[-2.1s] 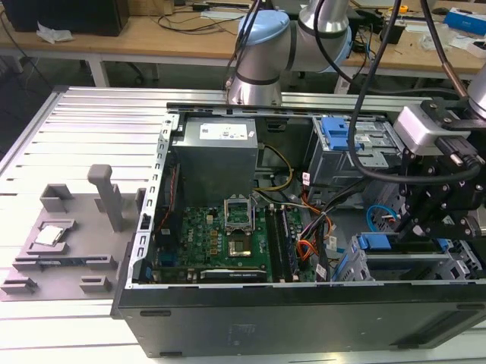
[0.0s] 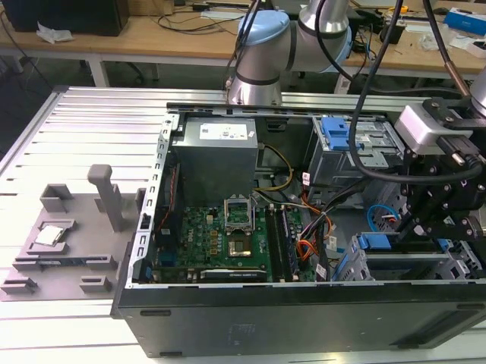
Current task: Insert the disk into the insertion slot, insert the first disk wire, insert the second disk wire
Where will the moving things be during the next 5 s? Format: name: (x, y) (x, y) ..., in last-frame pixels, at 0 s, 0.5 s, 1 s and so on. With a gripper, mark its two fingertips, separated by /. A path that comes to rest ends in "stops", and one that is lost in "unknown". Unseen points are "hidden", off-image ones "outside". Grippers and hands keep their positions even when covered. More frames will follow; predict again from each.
gripper: (404, 230)/(406, 235) (404, 231)/(406, 235) (406, 233)/(408, 238) (405, 234)/(408, 238) (405, 233)/(407, 238) (404, 232)/(407, 237) (404, 231)/(406, 235) (403, 231)/(405, 235) (404, 224)/(410, 234) (409, 217)/(415, 227) (422, 210)/(422, 210)

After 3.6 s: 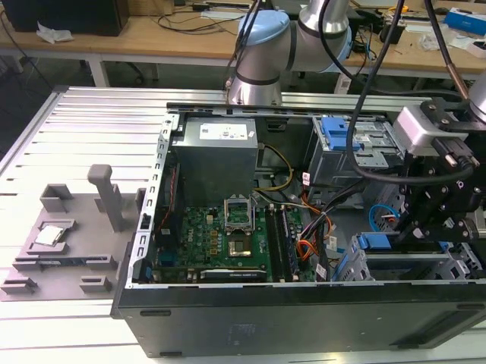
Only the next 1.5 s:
gripper: (402, 230)/(405, 235) (406, 223)/(411, 232) (411, 216)/(416, 225) (422, 209)/(423, 209)

